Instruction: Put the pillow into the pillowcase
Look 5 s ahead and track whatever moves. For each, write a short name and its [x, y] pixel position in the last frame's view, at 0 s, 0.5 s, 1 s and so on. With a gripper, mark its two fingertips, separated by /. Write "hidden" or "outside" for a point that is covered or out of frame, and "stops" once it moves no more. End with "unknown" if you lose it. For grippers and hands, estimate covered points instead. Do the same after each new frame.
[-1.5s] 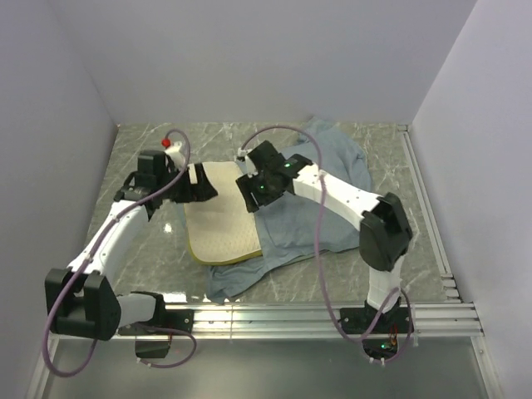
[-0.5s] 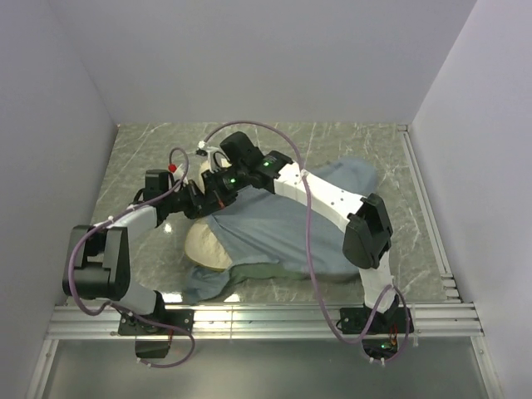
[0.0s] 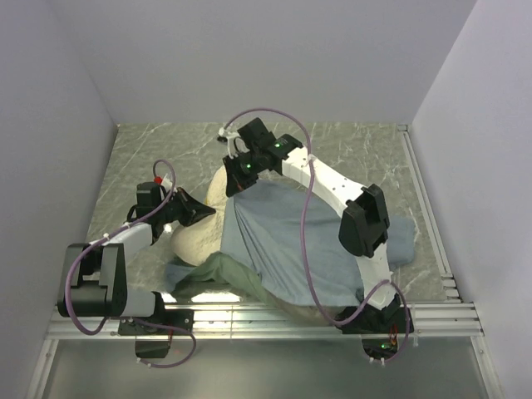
cream pillow with yellow edge: [249, 231] [258, 227] [266, 224] [268, 222] [269, 222] [273, 224] [276, 226] [278, 228] [278, 229] [281, 228] [281, 224]
blue and checked pillowcase: [293, 254] [302, 243] [312, 232] [313, 229] [311, 230] [314, 231] [317, 232] [319, 233] [319, 233] [325, 233] [324, 228]
robot's left gripper: [215, 211]/[215, 211] [213, 206]/[213, 206] [221, 220]/[223, 217] [193, 177]/[206, 173] [211, 191]/[219, 189] [219, 203]/[219, 203] [219, 205]/[219, 205] [216, 211]/[216, 211] [216, 211]/[216, 211] [217, 211]/[217, 211] [241, 195]/[241, 195]
robot's right gripper: [228, 194]/[228, 194] [225, 174]/[225, 174] [249, 255]/[250, 252] [258, 153]/[270, 146] [244, 176]/[258, 173] [252, 181]/[252, 181] [246, 172]/[246, 172] [255, 164]/[255, 164] [245, 185]/[257, 184] [261, 175]/[261, 175] [231, 181]/[231, 181]

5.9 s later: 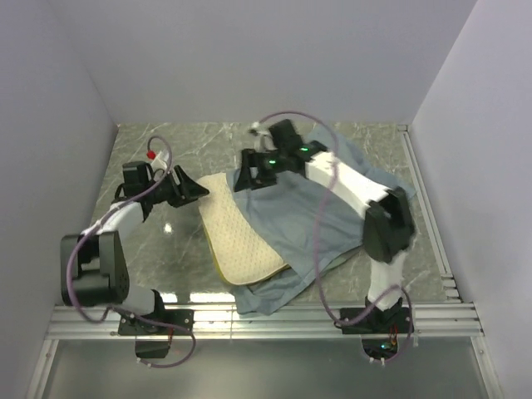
cream pillow with yellow edge: [277, 213] [277, 205] [276, 197] [277, 184] [283, 175] [299, 171] [311, 183] [316, 193] stops
blue and checked pillowcase: [313, 213] [307, 203] [301, 193] [299, 181] [306, 172] [320, 171] [335, 177] [342, 181] [342, 181] [326, 176] [322, 175]
robot's left gripper: [200, 196]/[208, 191] [234, 238]/[236, 267] [253, 257]/[253, 258] [262, 228]/[263, 229] [268, 207]/[268, 207] [274, 180]/[275, 180] [297, 220]/[297, 220] [264, 180]/[277, 187] [252, 197]/[261, 205] [256, 223]/[263, 240] [241, 206]/[250, 221]
robot's right gripper: [235, 189]/[251, 188] [305, 213]/[323, 211] [298, 184]/[314, 184] [322, 200]/[343, 203] [313, 230]/[315, 230] [282, 226]/[282, 226] [330, 219]/[330, 219] [346, 227]/[346, 227] [338, 227]/[338, 227] [366, 216]/[366, 216] [370, 218]/[370, 218]

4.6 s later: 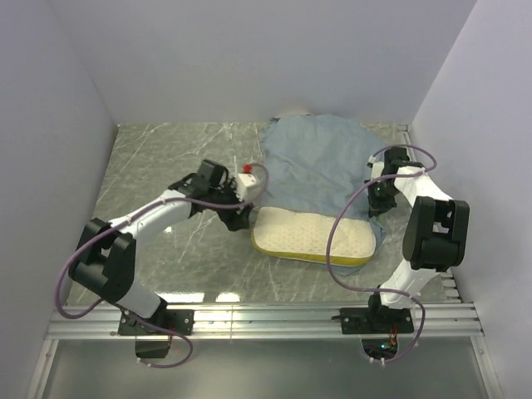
cream pillow with yellow edge: [316, 194] [316, 194] [319, 197] [294, 176] [298, 185] [316, 190] [307, 210] stops
blue and checked pillowcase: [322, 175] [322, 175] [322, 174] [305, 158] [302, 163] [312, 165] [301, 174] stops
robot's left gripper: [240, 211]/[250, 227] [247, 206]/[255, 221] [270, 224]/[272, 228] [235, 181]/[235, 181] [233, 169]/[233, 169] [276, 189]/[276, 189] [252, 246]/[253, 247] [229, 231]/[235, 243] [247, 236]/[243, 254] [226, 217]/[227, 236] [207, 214]/[215, 231]
robot's right gripper: [370, 216]/[370, 216] [369, 219]/[369, 219] [362, 219]/[362, 219] [371, 176]/[371, 176] [361, 174]/[361, 174] [334, 188]/[334, 188] [331, 228]/[331, 228] [331, 228]/[331, 228] [329, 228]/[329, 228] [340, 216]/[360, 196] [322, 265]/[329, 235]

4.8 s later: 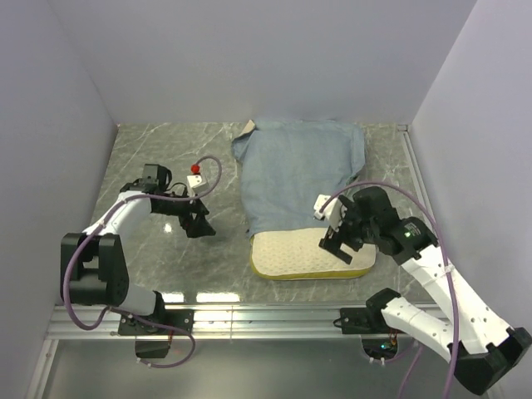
cream pillow with yellow edge: [308, 212] [307, 212] [302, 196] [300, 190] [300, 187] [299, 184] [307, 182] [303, 178] [282, 175] [278, 177] [278, 177]
blue and checked pillowcase: [300, 175] [302, 175] [301, 166] [300, 163] [299, 167] [296, 172] [298, 174] [295, 177] [287, 179] stops
robot's left gripper: [209, 214]/[216, 232] [203, 210]/[215, 226] [203, 216]/[212, 239] [227, 201]/[235, 225] [250, 219]/[252, 225] [263, 212]/[263, 212] [265, 196]/[265, 196] [261, 200]/[261, 200] [250, 202]/[250, 202] [242, 187]/[242, 187] [242, 185]/[242, 185]
robot's right gripper: [329, 251]/[340, 222] [312, 280]/[312, 250] [296, 241]/[296, 241] [296, 221]/[297, 219] [297, 210]/[298, 208] [289, 212]/[293, 201] [358, 197]/[378, 183] [330, 198]/[330, 198] [277, 208]/[289, 194] [321, 179]/[341, 163] [350, 232]/[369, 233]

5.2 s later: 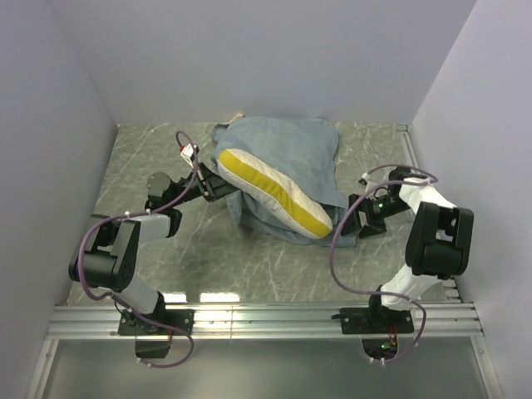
cream pillow with yellow edge: [278, 178] [283, 145] [267, 131] [270, 95] hidden hidden hidden hidden hidden hidden hidden
blue and checked pillowcase: [285, 179] [289, 166] [268, 177] [271, 155] [273, 136] [277, 134] [282, 132] [272, 124] [260, 143] [248, 177] [252, 191]
robot's left gripper: [241, 185]/[241, 185] [239, 155]/[239, 155] [172, 78]/[172, 78] [169, 68]/[169, 68] [178, 86]/[178, 86] [134, 44]/[134, 44] [138, 18]/[138, 18] [102, 30]/[102, 30] [95, 27]/[95, 27] [87, 59]/[87, 59] [108, 54]/[108, 54]
robot's right gripper: [341, 233]/[358, 237] [355, 180]/[355, 180] [406, 106]/[406, 106] [419, 72]/[419, 72] [378, 103]/[378, 103] [424, 59]/[424, 59] [449, 30]/[449, 30] [456, 44]/[456, 44] [457, 43]/[457, 43] [403, 125]/[403, 125] [432, 105]/[432, 105]

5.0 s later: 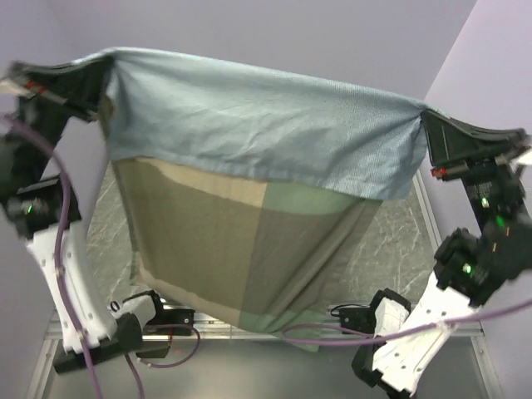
blue and checked pillowcase: [252, 191] [270, 221] [277, 235] [272, 230] [263, 216] [254, 202] [253, 199] [254, 199] [259, 197] [266, 197] [269, 197]
robot's left gripper: [109, 54]/[109, 54] [226, 116]/[226, 116] [210, 126]/[229, 125] [206, 214]/[223, 223] [194, 178]/[203, 182] [205, 162]/[225, 175] [207, 182]/[227, 187] stops
robot's right gripper: [432, 105]/[432, 105] [399, 163]/[399, 163] [396, 209]/[416, 209] [387, 197]/[415, 185] [365, 220]/[387, 205] [315, 187]/[335, 178] [297, 176]/[317, 170] [306, 178]/[308, 177] [404, 184]/[431, 183] [370, 169]/[392, 164] [331, 172]/[345, 166]

